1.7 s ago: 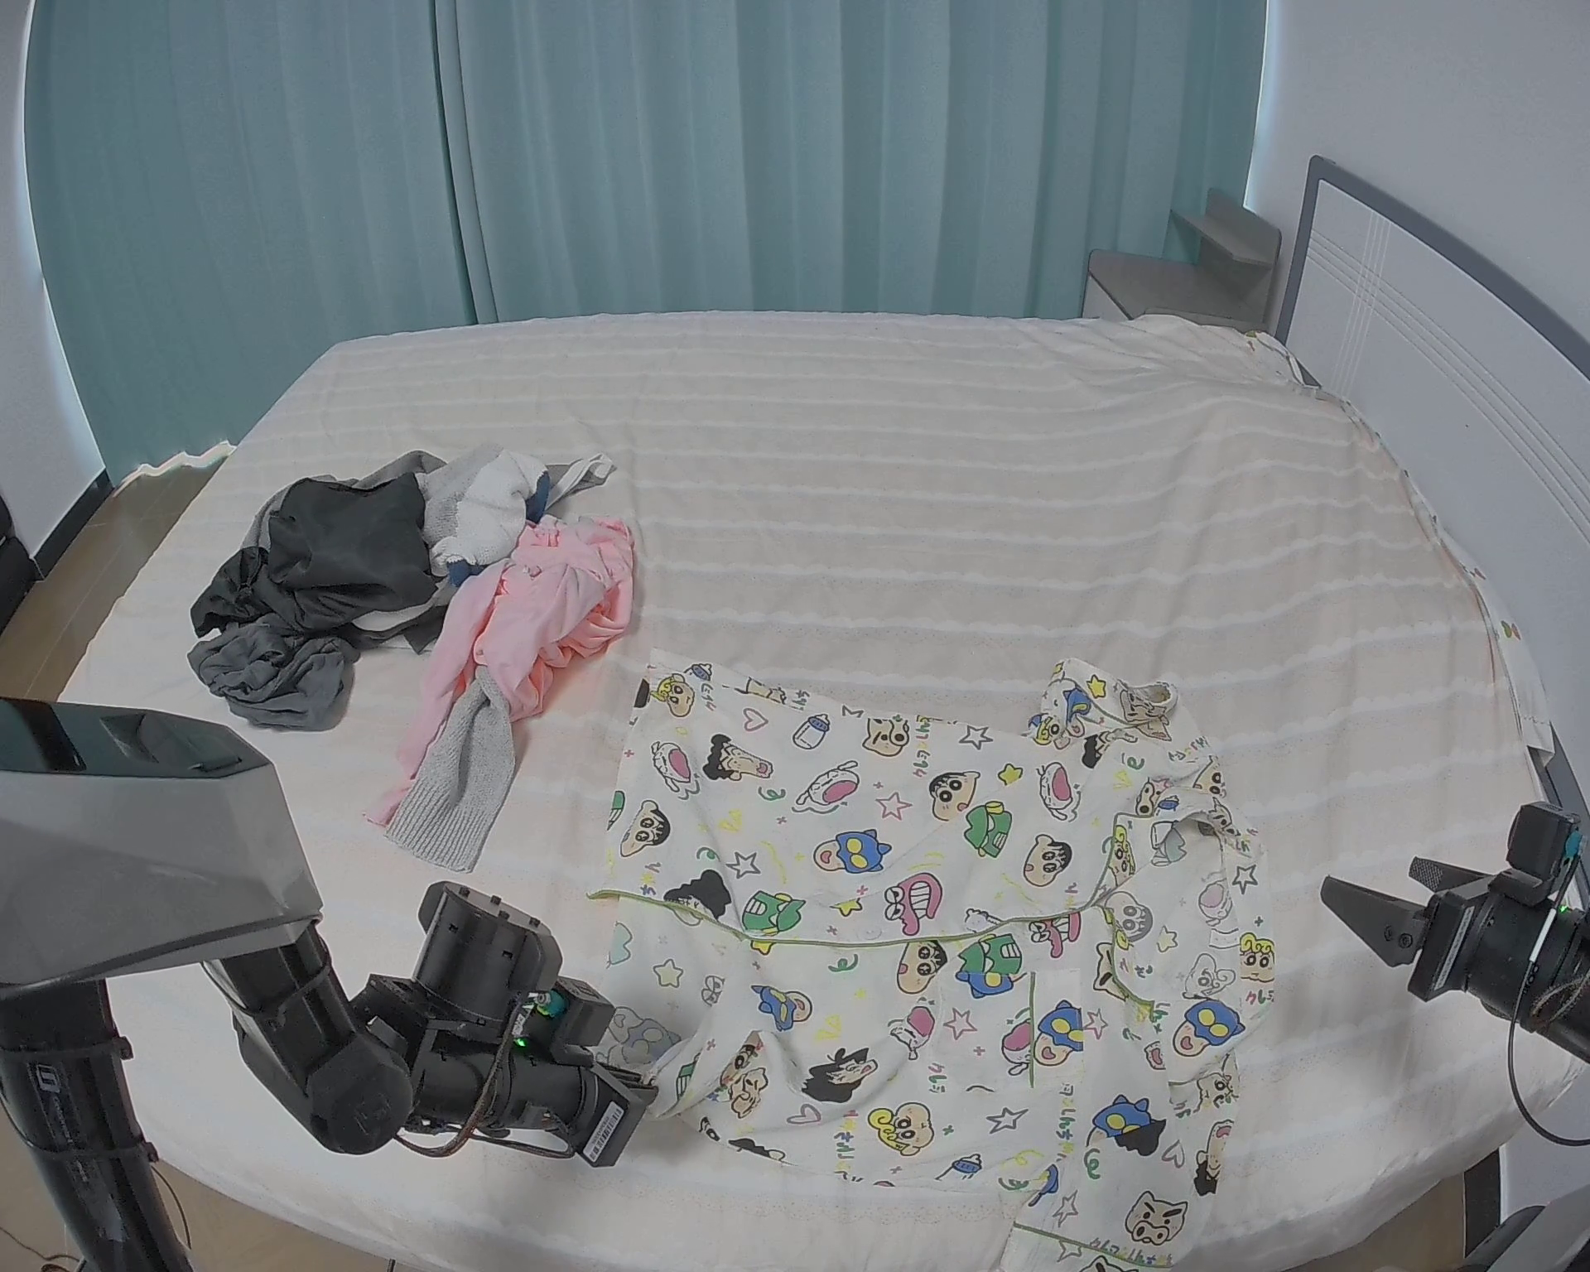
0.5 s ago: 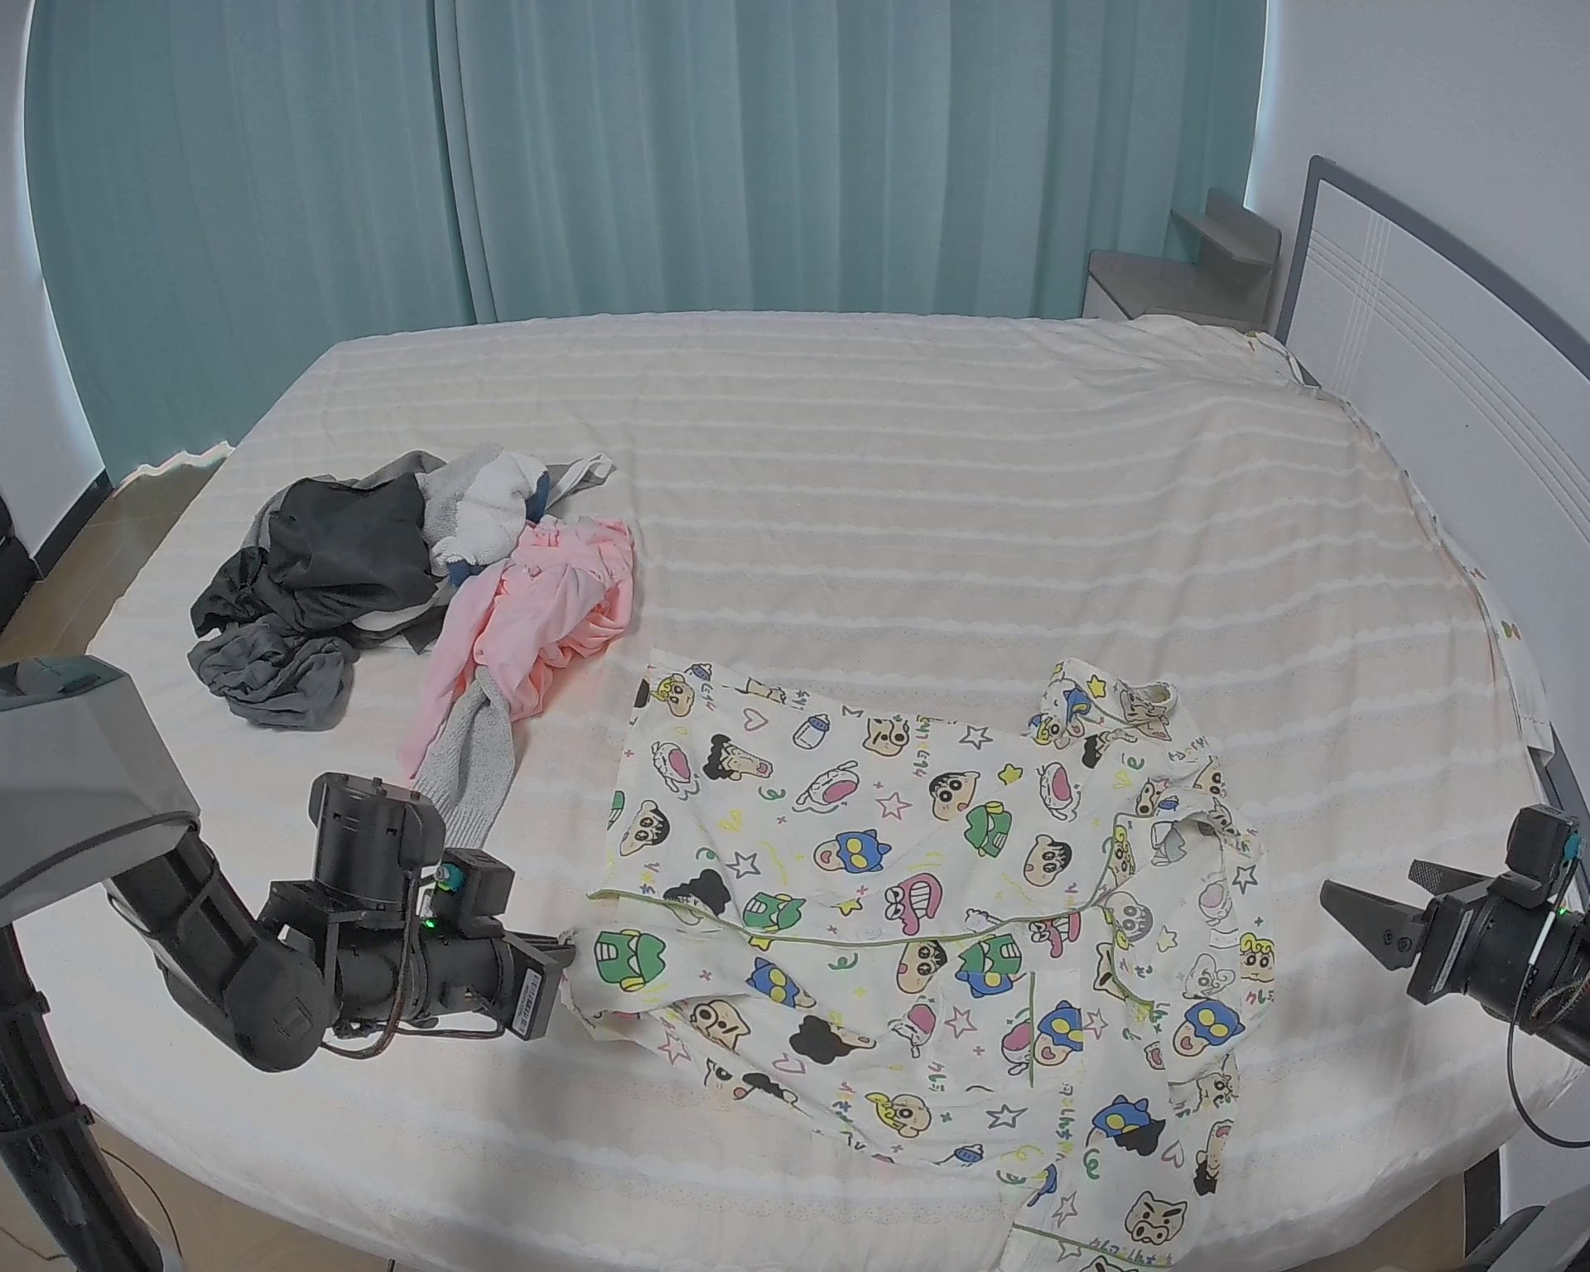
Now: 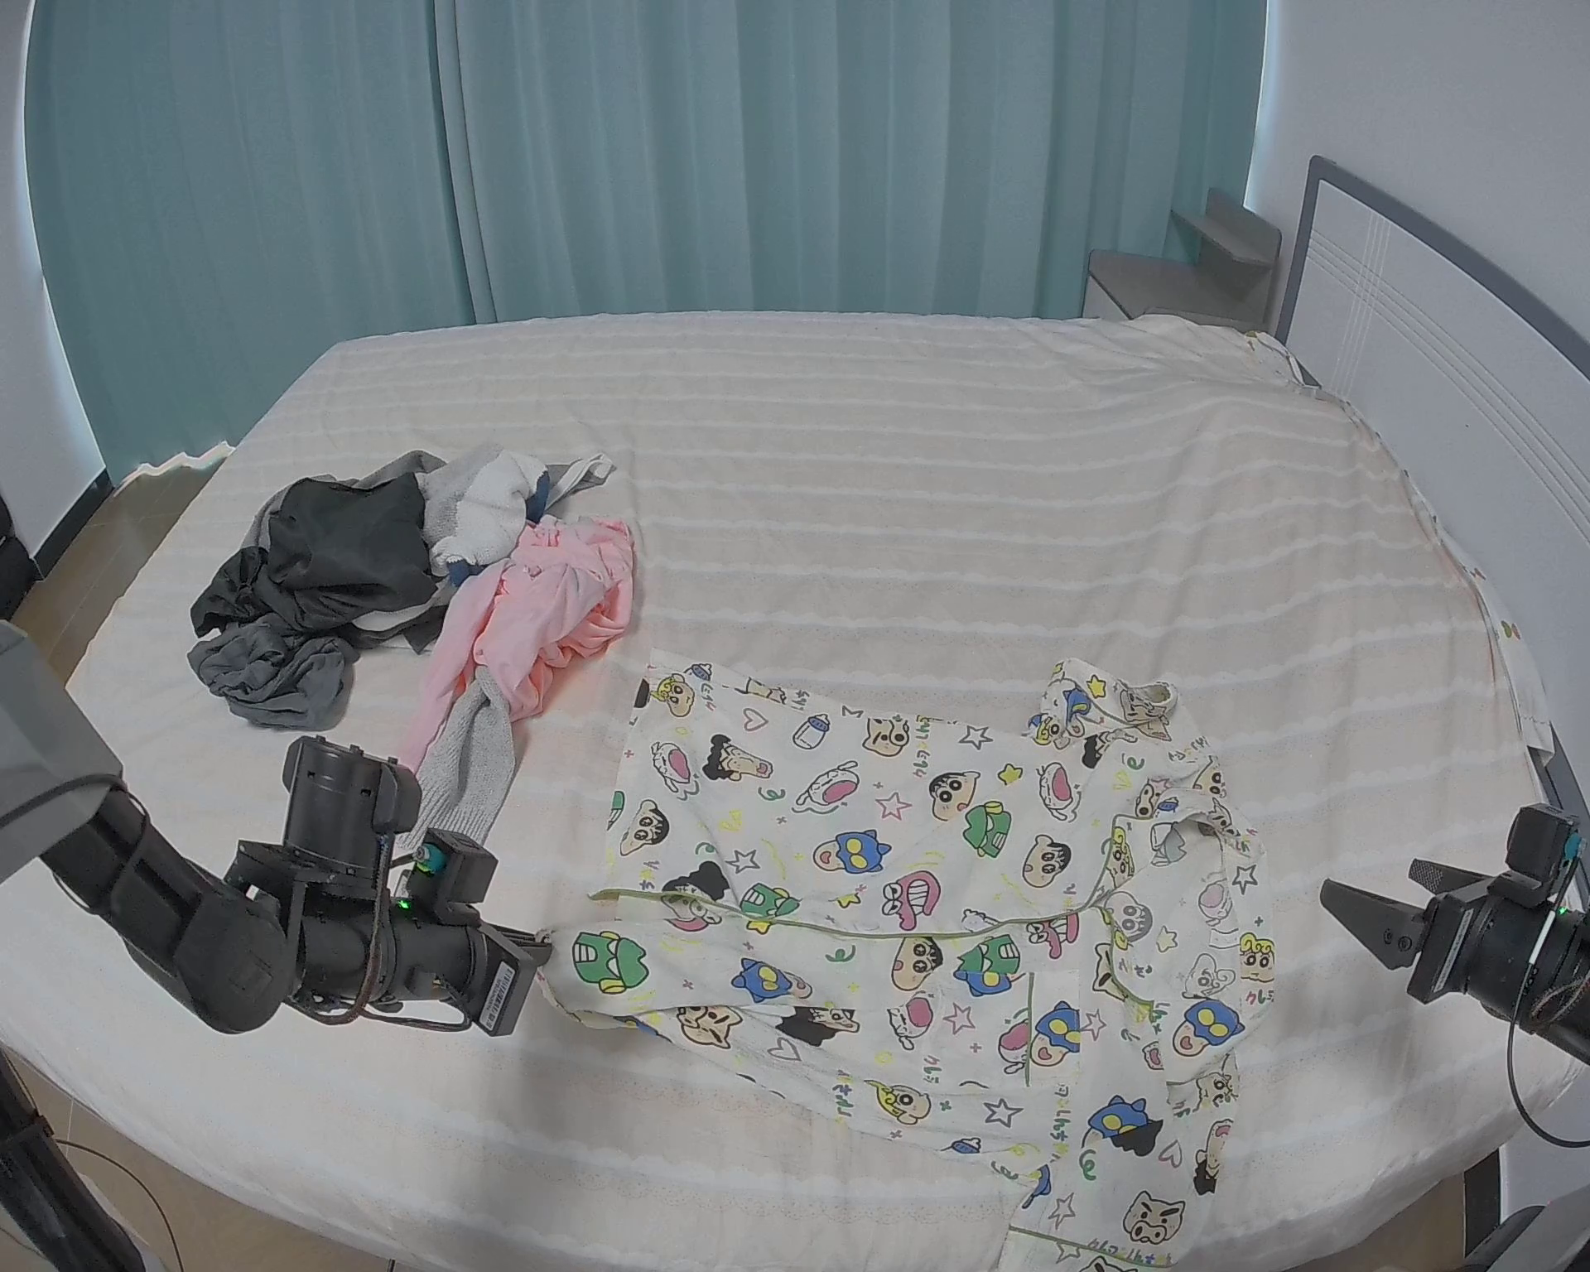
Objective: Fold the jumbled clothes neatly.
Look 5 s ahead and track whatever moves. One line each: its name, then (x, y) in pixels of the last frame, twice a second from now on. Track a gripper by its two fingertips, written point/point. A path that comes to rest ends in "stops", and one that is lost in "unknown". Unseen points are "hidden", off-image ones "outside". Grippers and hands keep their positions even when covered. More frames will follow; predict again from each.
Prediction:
robot's left gripper: (536, 944)/(542, 947) (513, 970)/(518, 974) (511, 995)/(515, 1000) (490, 1039)/(494, 1043) (498, 1041)/(503, 1045) (494, 1052)/(498, 1056) (485, 1049)/(490, 1053) (482, 1046)/(487, 1050) (483, 1041)/(488, 1045) (495, 1031)/(500, 1034) (519, 962)/(610, 1008)
robot's right gripper: (1332, 871)/(1416, 855) (1324, 886)/(1407, 867) (1312, 864)/(1381, 867) (1264, 836)/(1332, 857) (1233, 872)/(1301, 892) (1233, 898)/(1256, 904) (1281, 891)/(1284, 892) (1311, 882)/(1314, 883) (1326, 864)/(1329, 865) (1326, 865)/(1329, 866) (1296, 858)/(1355, 879)

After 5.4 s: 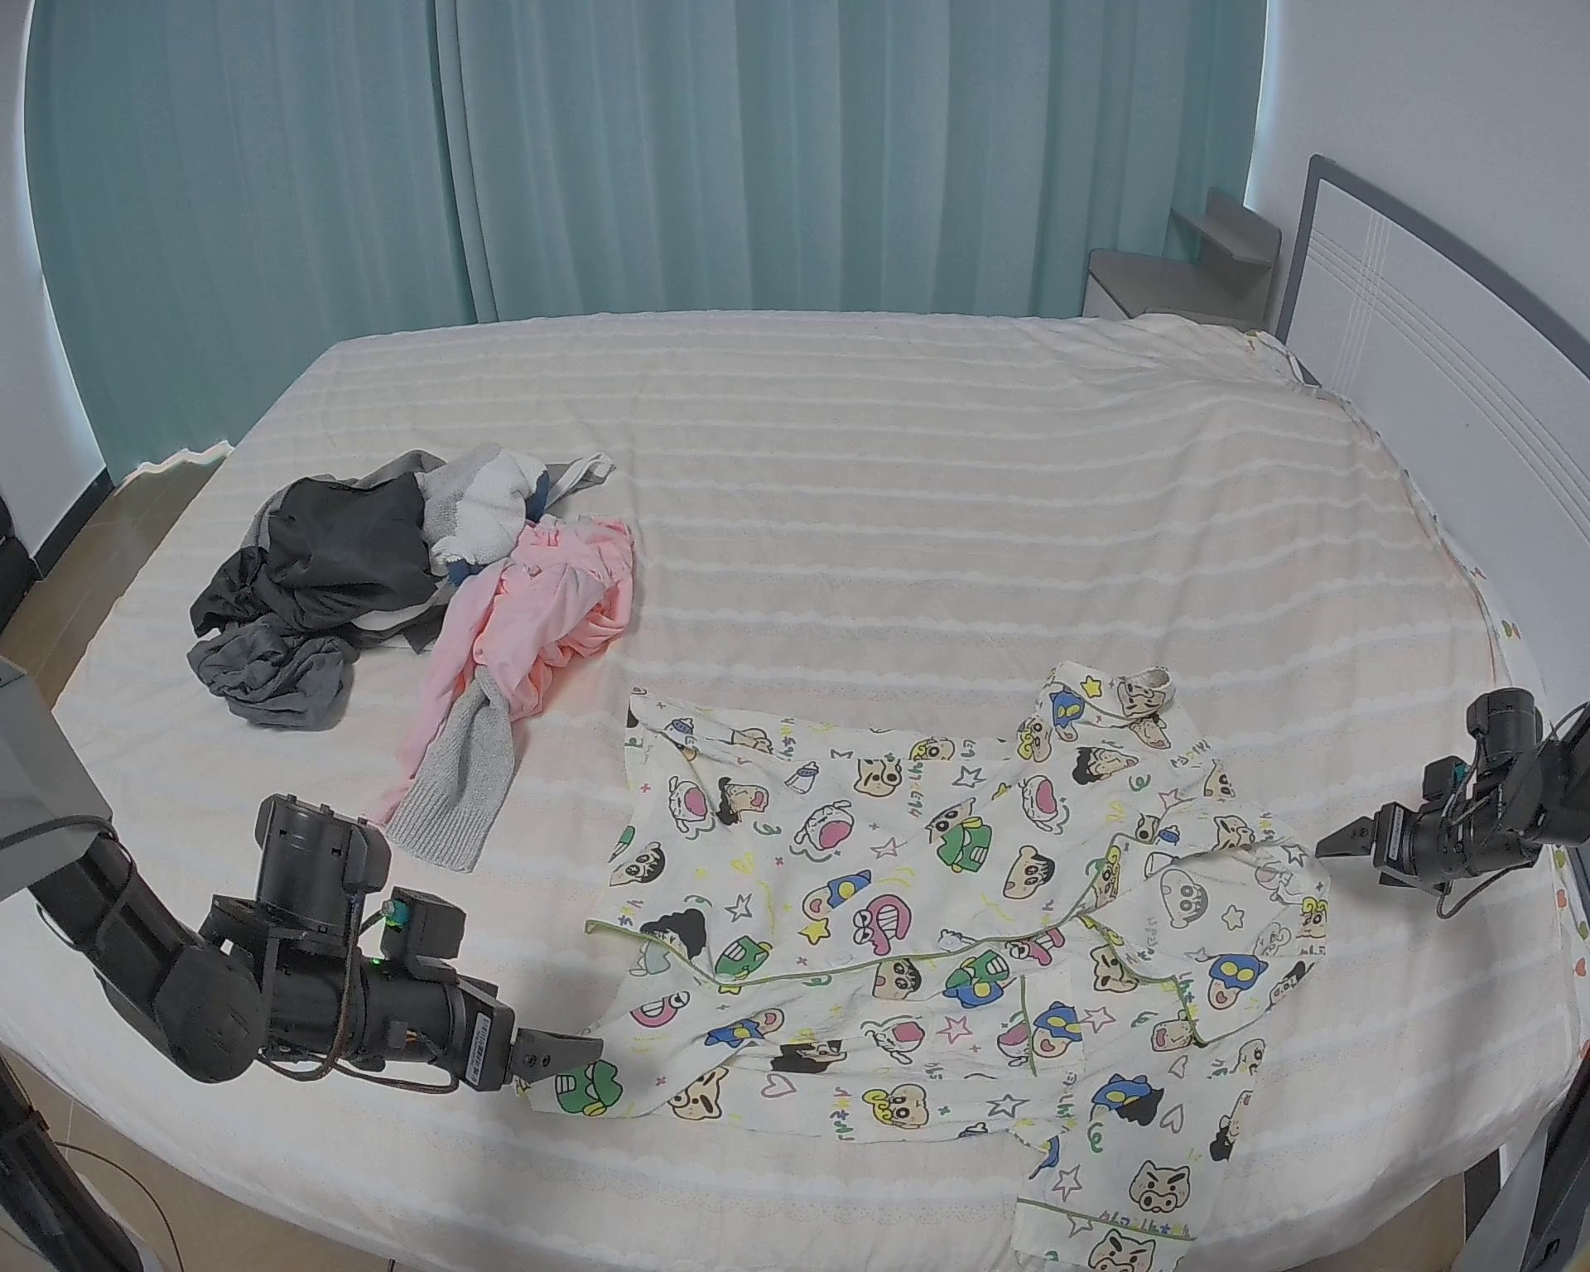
robot's left gripper: (493, 991)/(593, 1044) (554, 993)/(655, 1020) (593, 1017)/(696, 1050) (662, 1063)/(675, 1068) (733, 1044)/(738, 1046) (758, 1045)/(764, 1048) (747, 1010)/(753, 1012) (703, 1004)/(709, 1006) (651, 962)/(656, 963) (671, 953)/(695, 960) (618, 974)/(727, 1011)
robot's right gripper: (1320, 840)/(1383, 866) (1389, 760)/(1450, 790) (1472, 728)/(1526, 762) (1478, 735)/(1531, 766) (1471, 743)/(1524, 772) (1464, 749)/(1518, 777) (1460, 754)/(1514, 781) stops

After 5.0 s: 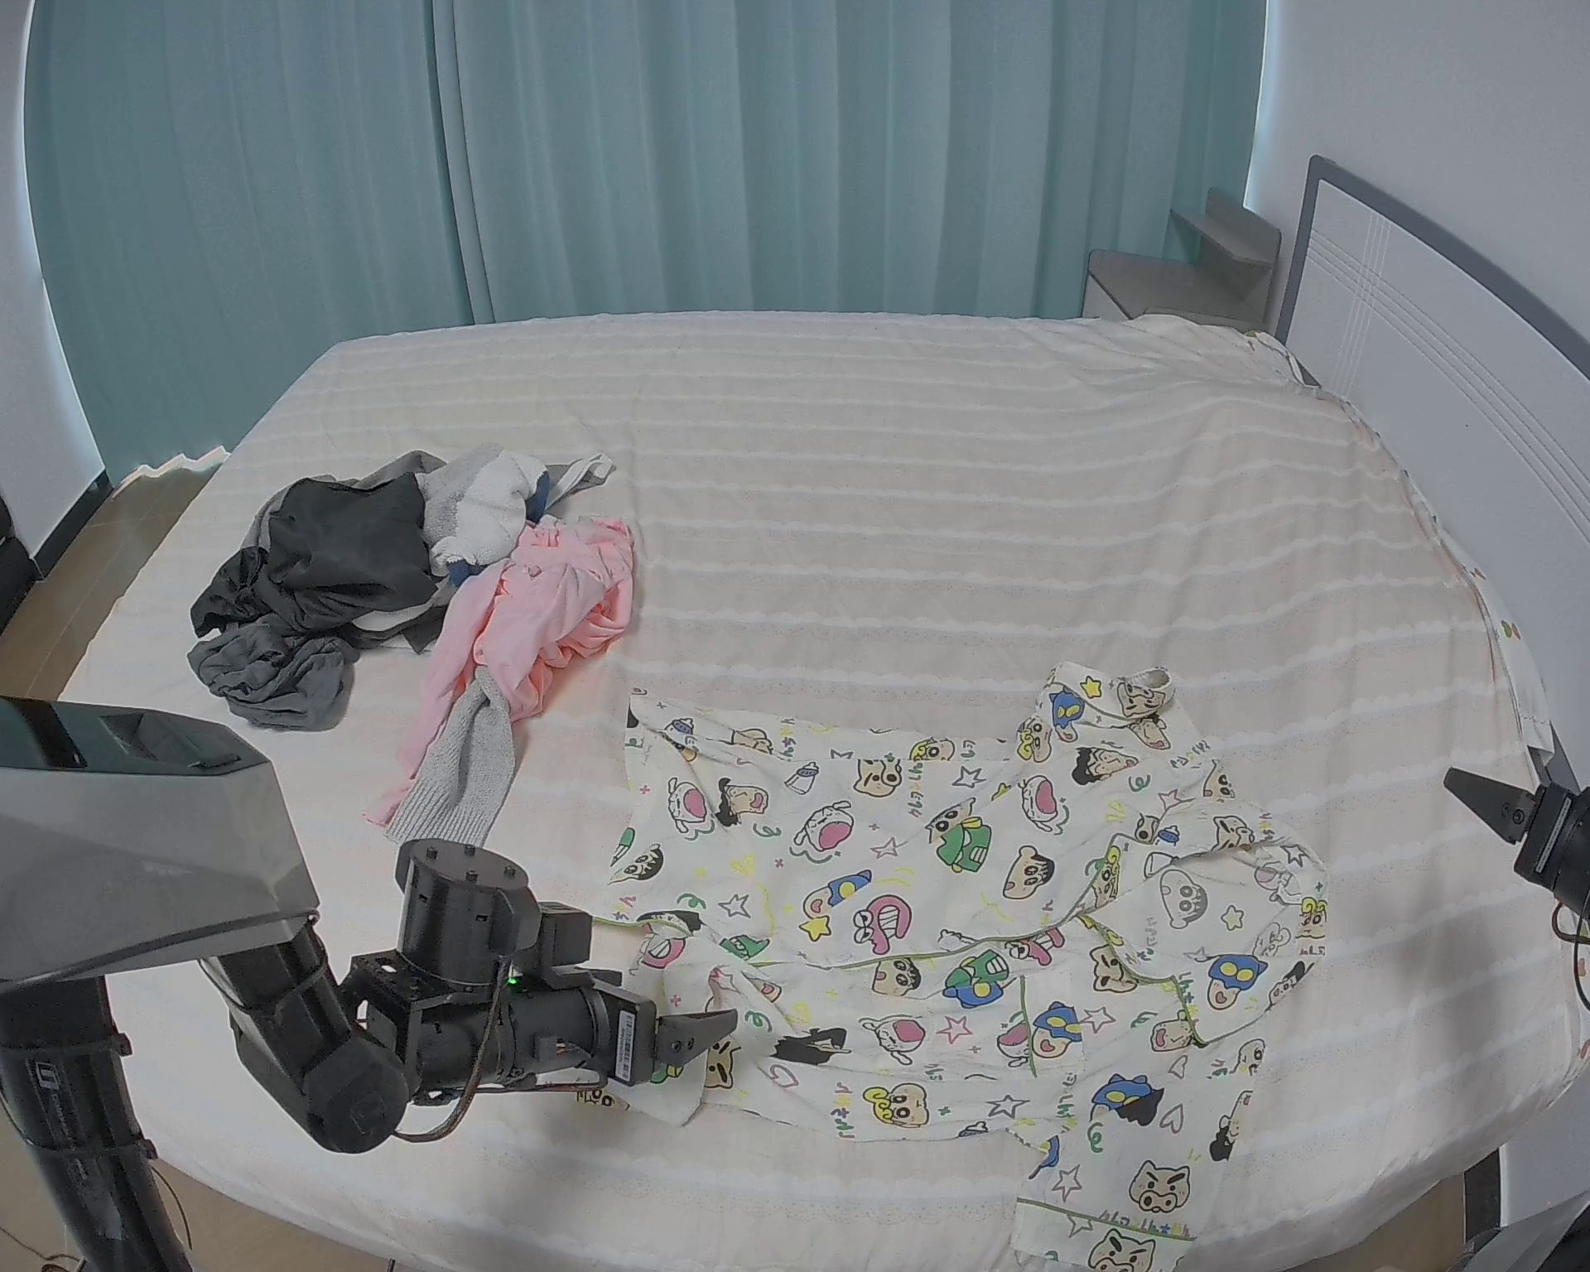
robot's left gripper: (618, 974)/(727, 1011) (599, 1026)/(707, 1070) (622, 1042)/(726, 1085) (657, 1073)/(662, 1075) (616, 1025)/(621, 1027) (565, 903)/(570, 905) (542, 856)/(547, 858) (580, 849)/(585, 852) (563, 808)/(642, 842) (533, 840)/(642, 888) (512, 1079)/(620, 1129)

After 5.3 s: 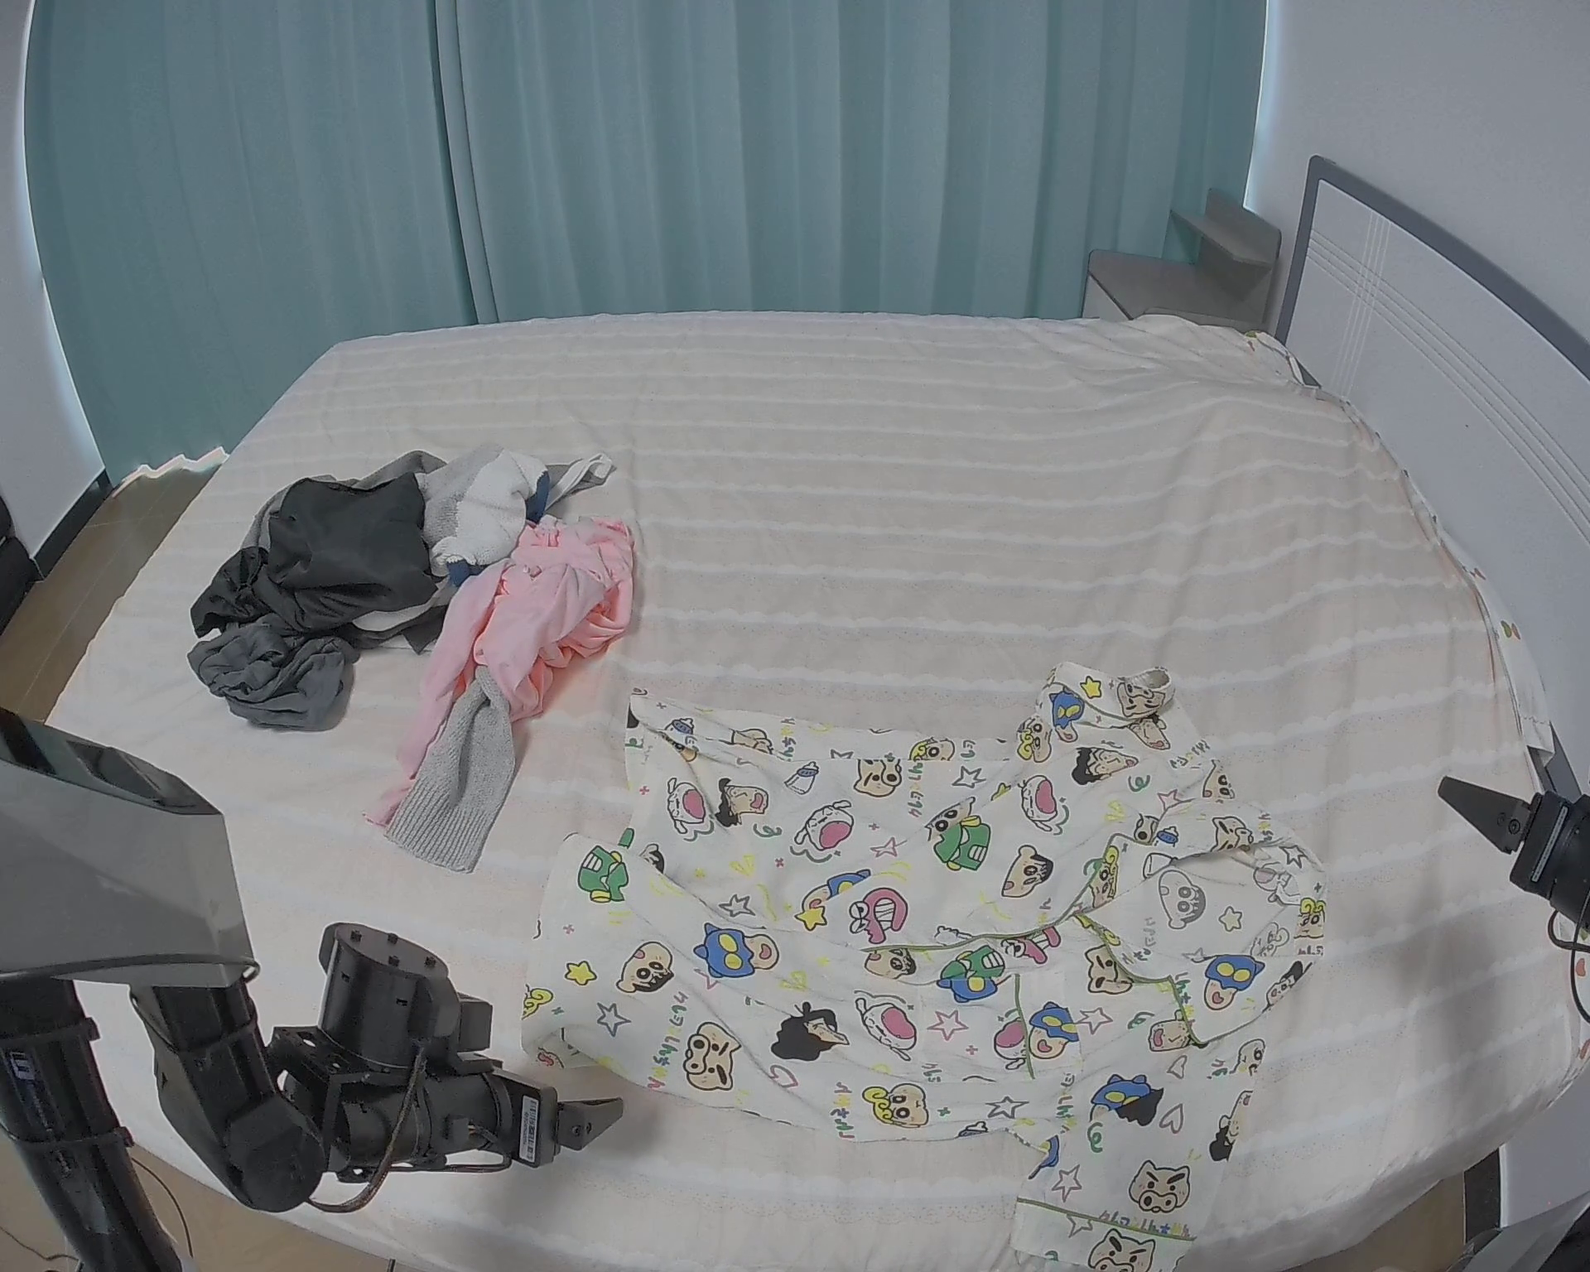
robot's left gripper: (501, 1067)/(615, 1103) (491, 1052)/(608, 1081) (498, 1051)/(614, 1079) (495, 1044)/(611, 1084) (500, 1020)/(615, 1067) (514, 1003)/(618, 1048) (559, 1035)/(564, 1038) (547, 1077)/(551, 1080) (526, 1026)/(531, 1029) (505, 1059)/(509, 1063) (494, 1024)/(497, 1028)

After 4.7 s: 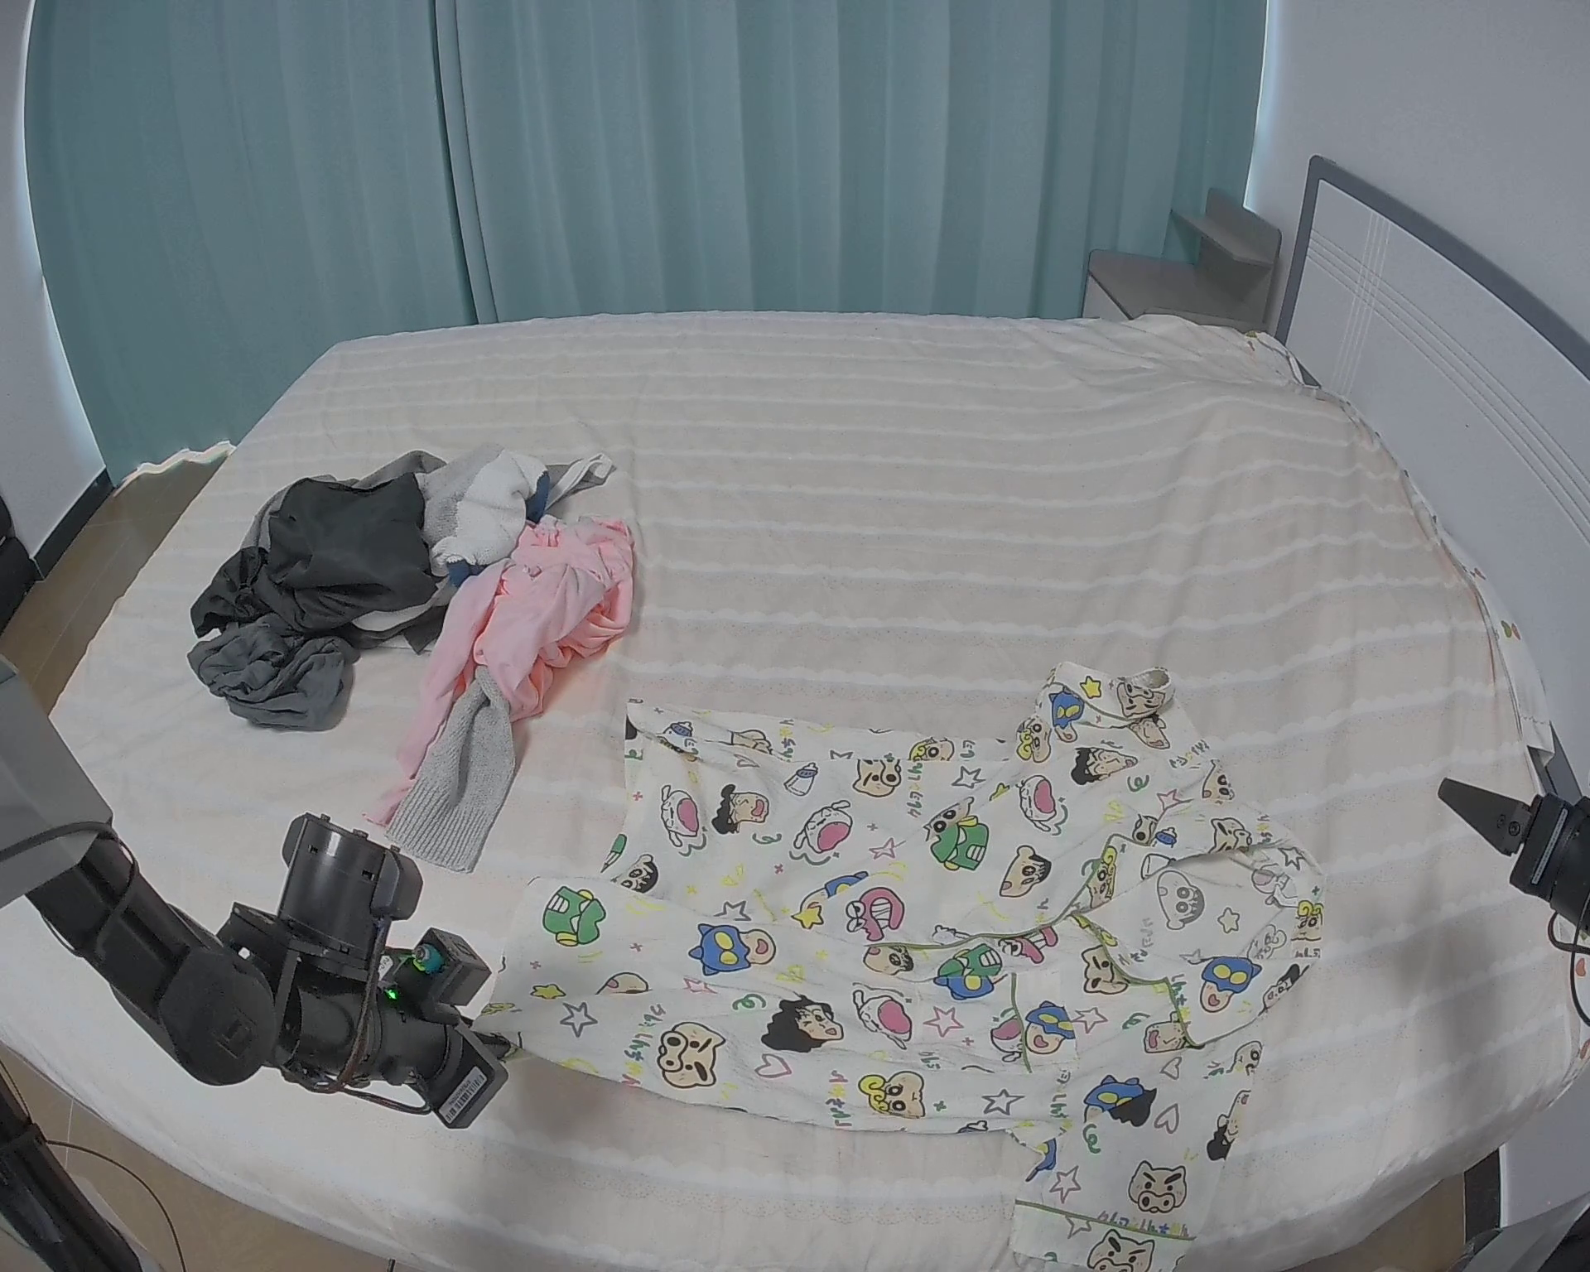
robot's left gripper: (496, 1040)/(500, 1044) (500, 1002)/(504, 1007) (501, 986)/(505, 991) (501, 1111)/(504, 1116) (489, 1120)/(540, 1195) (472, 944)/(558, 1019) (525, 761)/(633, 769) (583, 755)/(685, 743) (601, 766)/(699, 749) (640, 742)/(645, 741) (625, 683)/(629, 682)
robot's right gripper: (1448, 773)/(1502, 798) (1447, 775)/(1501, 799) (1447, 775)/(1501, 799) (1446, 776)/(1501, 800) (1445, 778)/(1499, 802) (1443, 780)/(1498, 804) (1437, 791)/(1493, 810) (1431, 806)/(1491, 818) stops

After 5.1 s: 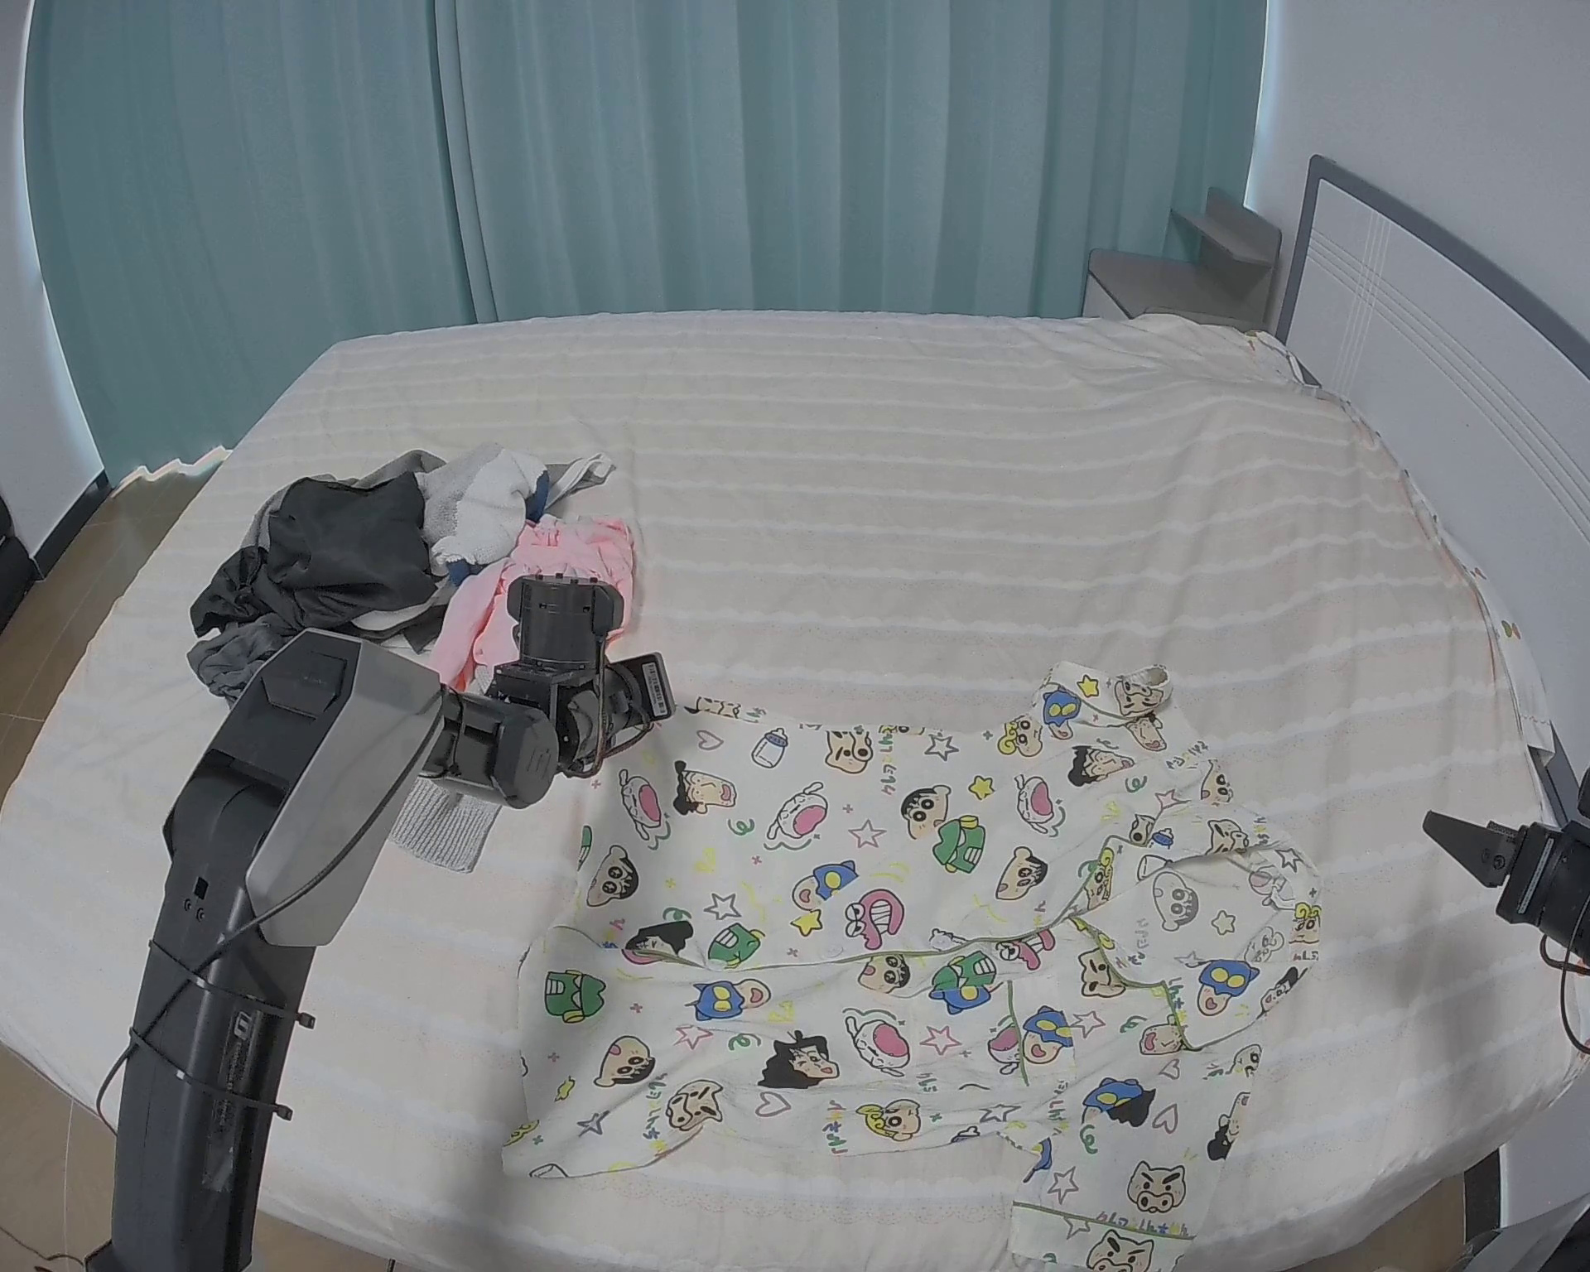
white cartoon-print pajama shirt: (912, 954) (909, 955) (907, 956) (907, 954) (907, 954) (907, 950) (906, 927) (905, 905) (903, 883) (902, 860) (900, 837)
robot's left gripper: (624, 674)/(629, 673) (602, 724)/(606, 723) (608, 751)/(616, 748) (573, 694)/(661, 652) (546, 643)/(644, 595) (572, 462)/(693, 405) (521, 680)/(645, 642) (479, 1023)/(591, 1012) (466, 1181)/(567, 1174) (491, 1108)/(583, 1061) (504, 1114)/(590, 1055)
robot's right gripper: (1433, 805)/(1492, 817) (1432, 806)/(1491, 817) (1431, 808)/(1490, 820) (1430, 810)/(1489, 822) (1430, 812)/(1489, 823) (1425, 823)/(1484, 835) (1397, 880)/(1460, 881) (1348, 968)/(1415, 952) (1299, 901)/(1358, 914) (1206, 937)/(1280, 947) (1183, 985)/(1260, 984)

